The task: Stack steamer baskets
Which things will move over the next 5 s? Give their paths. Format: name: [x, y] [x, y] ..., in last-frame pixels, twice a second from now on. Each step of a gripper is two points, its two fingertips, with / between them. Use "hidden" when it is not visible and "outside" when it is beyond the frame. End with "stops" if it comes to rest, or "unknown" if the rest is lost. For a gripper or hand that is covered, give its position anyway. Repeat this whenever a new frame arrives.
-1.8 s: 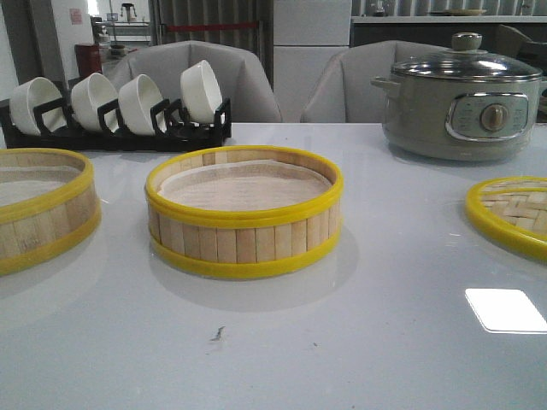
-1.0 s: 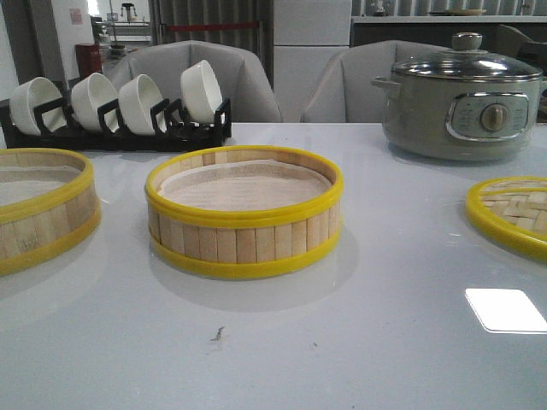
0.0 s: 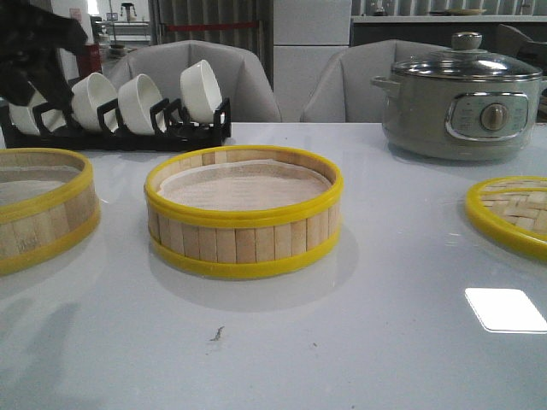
bamboo steamer basket with yellow rims: [10, 211] [10, 211] [21, 181] [117, 126] [211, 136] [237, 162] [241, 163] [241, 155] [242, 160] stops
left gripper: [22, 104]/[65, 106] [68, 190]/[99, 192] [82, 156]/[103, 159] [191, 99]/[208, 101] [294, 125]/[310, 128] [323, 163]/[339, 167] [327, 164]/[342, 167] [324, 147]/[340, 150] [312, 136]/[338, 144] [311, 126]/[340, 135] [308, 76]/[329, 82]

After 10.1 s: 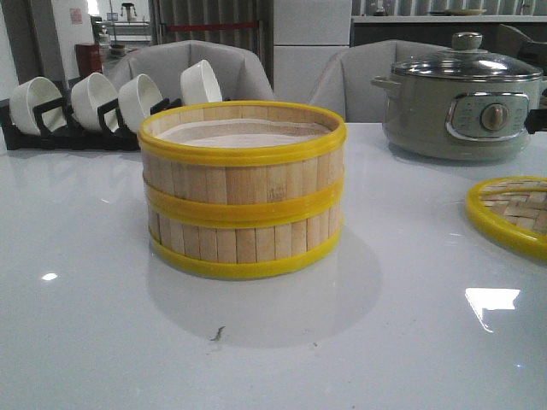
woven steamer lid with yellow rim: [544, 217] [537, 210] [526, 200] [516, 190] [437, 151] [346, 135] [255, 119] [242, 122] stops
right gripper: outside outside outside [509, 159]/[533, 157] [431, 121]/[456, 119] [337, 104]/[362, 103] [243, 87]/[268, 87] [230, 88]/[255, 87] [222, 79]/[260, 80] outside outside

